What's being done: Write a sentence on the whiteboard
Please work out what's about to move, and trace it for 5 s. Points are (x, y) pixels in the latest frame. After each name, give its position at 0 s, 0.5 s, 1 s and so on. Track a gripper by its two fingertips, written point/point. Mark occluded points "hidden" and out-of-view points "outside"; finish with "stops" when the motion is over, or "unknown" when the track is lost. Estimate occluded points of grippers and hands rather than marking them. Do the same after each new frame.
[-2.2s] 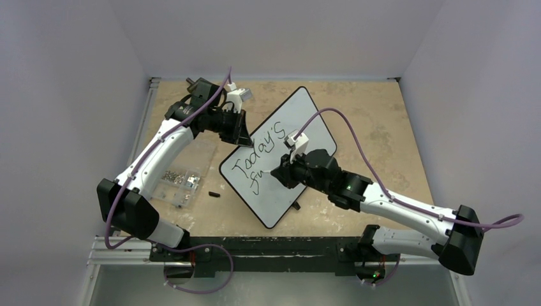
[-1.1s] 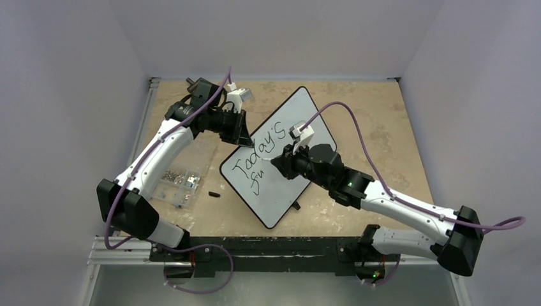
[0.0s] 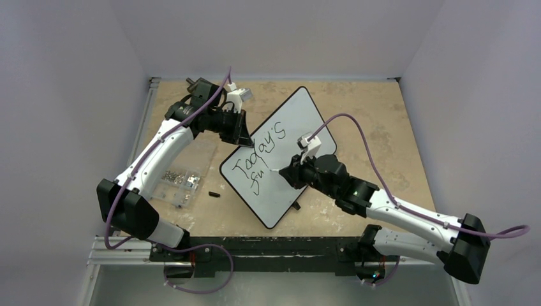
white marker pen: (280, 172) (280, 164) (277, 158) (280, 161) (282, 166) (284, 164) (289, 161) (296, 153) stops
robot's right gripper: (281, 170)/(282, 169) (281, 163)/(283, 162) (278, 156)/(280, 155) (280, 158)/(282, 157) (283, 165)/(285, 164) (284, 162)/(286, 161) (289, 160)/(291, 159) (301, 148)/(303, 147) (299, 151)/(301, 150) stops

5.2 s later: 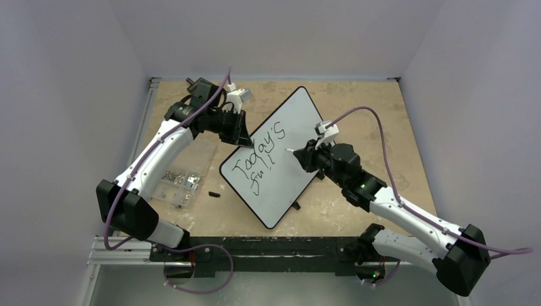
white marker pen: (295, 152) (291, 149) (288, 150) (290, 157) (292, 151) (294, 146) (296, 141) (293, 141) (293, 145) (295, 151) (298, 158)
robot's right gripper: (295, 151)/(297, 150) (291, 148)/(292, 147) (288, 150)/(290, 149) (291, 156)/(293, 155) (290, 147)/(292, 147) (293, 145)/(295, 144) (296, 140)/(298, 140) (294, 139)/(296, 138) (292, 144)/(294, 144) (295, 150)/(297, 150) (298, 160)/(300, 159)

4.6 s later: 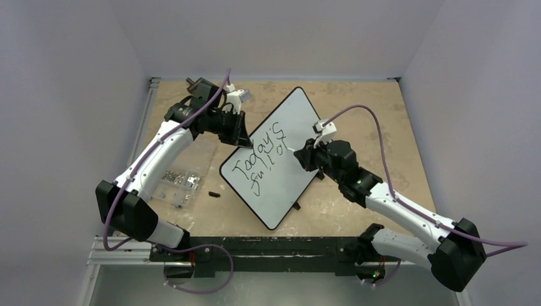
white marker pen: (295, 152) (298, 160) (294, 159) (293, 153) (293, 152) (295, 153) (297, 154) (293, 165) (291, 171) (290, 174) (286, 179)
robot's right gripper: (295, 152)/(297, 152) (298, 160)/(300, 160) (295, 159)/(296, 159) (293, 152)/(295, 151) (294, 149)/(296, 148) (297, 148)/(299, 147) (297, 153)/(299, 152) (293, 166)/(295, 165) (291, 171)/(293, 169) (290, 173)/(292, 172) (286, 178)/(287, 177)

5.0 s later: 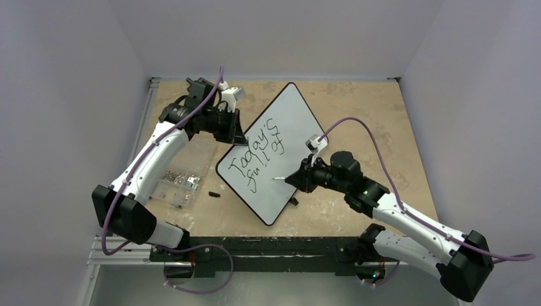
white marker pen: (286, 179) (283, 182) (282, 186) (278, 187) (276, 184) (278, 186) (283, 191) (283, 193) (281, 182) (283, 180) (286, 181)
robot's right gripper: (286, 179)/(287, 177) (283, 182)/(284, 181) (282, 185)/(283, 184) (277, 187)/(278, 186) (276, 184)/(278, 182) (277, 184)/(279, 183) (283, 193)/(285, 192) (283, 192)/(284, 191) (280, 182)/(282, 181) (283, 179)/(285, 178) (287, 187)/(288, 186)

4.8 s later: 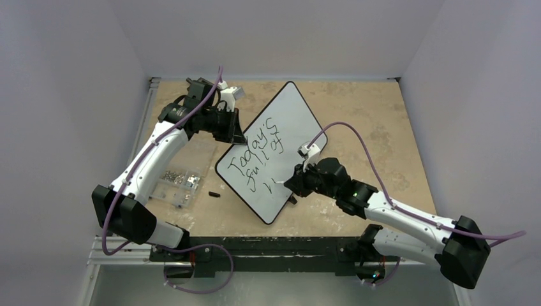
white marker pen: (286, 183) (286, 179) (287, 174) (286, 173) (286, 176) (287, 180) (287, 178) (286, 171) (283, 171) (285, 169) (288, 166)
robot's right gripper: (285, 183)/(287, 182) (289, 191)/(290, 190) (287, 176)/(289, 175) (287, 172)/(289, 171) (285, 175)/(286, 174) (289, 182)/(291, 181) (287, 173)/(289, 173) (285, 170)/(287, 169) (281, 170)/(283, 169) (286, 170)/(288, 169) (289, 167)/(291, 166)

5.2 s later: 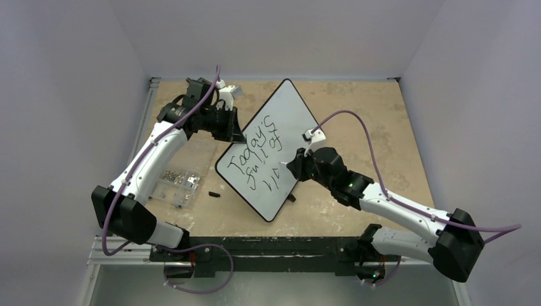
white marker pen: (288, 165) (289, 166) (293, 173) (295, 174) (290, 167) (288, 162) (289, 159) (291, 166) (293, 166) (296, 161) (297, 158)
robot's right gripper: (288, 164)/(290, 163) (288, 163)/(290, 162) (293, 174)/(295, 174) (298, 181)/(299, 180) (290, 165)/(291, 165) (286, 160)/(287, 159) (289, 156)/(291, 156) (291, 165)/(293, 165) (292, 166)/(294, 166) (297, 161)/(299, 161) (297, 157)/(299, 157)

